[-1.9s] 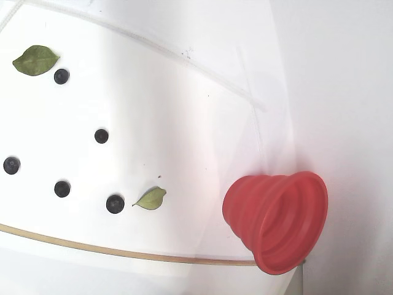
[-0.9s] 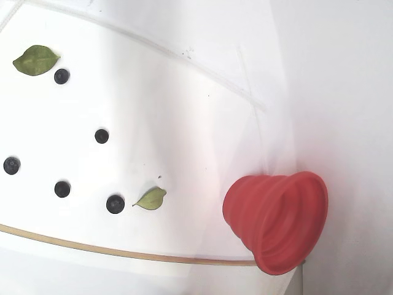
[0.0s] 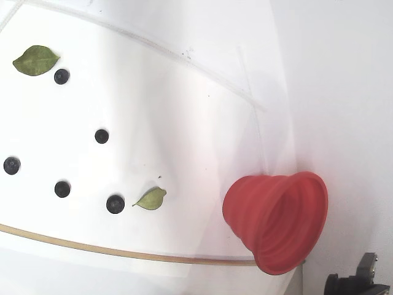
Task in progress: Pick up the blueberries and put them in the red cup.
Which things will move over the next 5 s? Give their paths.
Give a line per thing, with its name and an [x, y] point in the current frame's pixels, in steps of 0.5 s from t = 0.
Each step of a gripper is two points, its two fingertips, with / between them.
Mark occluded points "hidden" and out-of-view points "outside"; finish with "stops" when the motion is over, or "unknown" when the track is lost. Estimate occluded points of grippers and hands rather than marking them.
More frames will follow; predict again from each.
black gripper with pink fingertips: outside outside [191, 254]/[224, 246] [162, 250]/[197, 238] [138, 240]/[175, 228] [129, 233]/[164, 221] [121, 229]/[153, 217] [115, 225]/[145, 214] [112, 223]/[140, 212] [110, 220]/[135, 210] [108, 215]/[132, 205]

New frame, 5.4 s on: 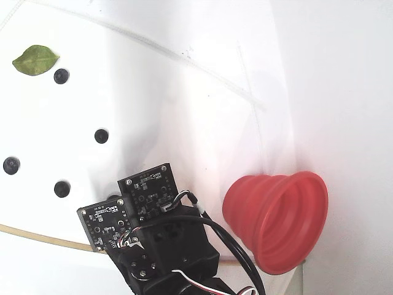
large blueberry: [115, 204] hidden hidden hidden hidden hidden hidden [211, 220] [245, 230] [266, 235] [288, 240]
black gripper with pink fingertips: [106, 211]/[129, 202] [106, 209]/[126, 201] [106, 206]/[122, 200] [109, 205]/[126, 199] [114, 206]/[131, 200] [128, 210]/[145, 205] [159, 215]/[176, 210] [198, 221]/[217, 218] [233, 230]/[252, 229] [255, 234]/[274, 234] [277, 238]/[296, 240]

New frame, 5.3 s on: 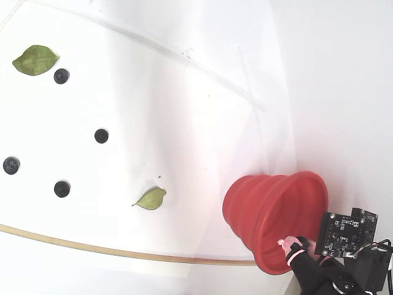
black gripper with pink fingertips: [290, 240]/[309, 243] [276, 231]/[298, 233] [262, 223]/[286, 222] [247, 215]/[275, 212] [213, 211]/[243, 206] [164, 203]/[195, 196] [139, 197]/[170, 189] [120, 190]/[150, 182] [108, 179]/[136, 171] [98, 165]/[124, 157] [95, 152]/[120, 145]

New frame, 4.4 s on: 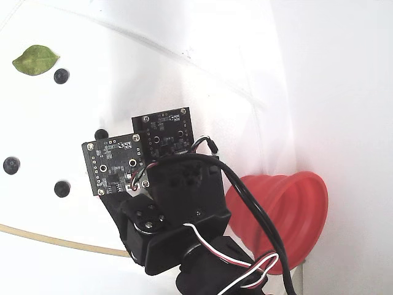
black gripper with pink fingertips: [98, 168]/[125, 160] [95, 154]/[120, 147] [95, 143]/[119, 136] [90, 142]/[113, 135] [93, 140]/[109, 135] [94, 140]/[109, 135] [103, 141]/[117, 136] [134, 145]/[149, 141] [170, 155]/[185, 153] [206, 172]/[222, 171] [243, 189]/[259, 188]

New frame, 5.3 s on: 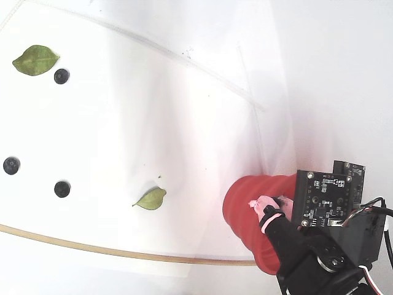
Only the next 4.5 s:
small blueberry: [274, 203] [292, 220] [300, 230] hidden hidden hidden hidden hidden hidden hidden
black gripper with pink fingertips: [265, 199]/[281, 199] [283, 216]/[298, 218] [292, 227]/[307, 229] [292, 228]/[309, 230] [283, 217]/[304, 219] [263, 202]/[287, 201] [220, 196]/[248, 191] [161, 196]/[192, 188] [121, 197]/[153, 186] [91, 201]/[122, 189]

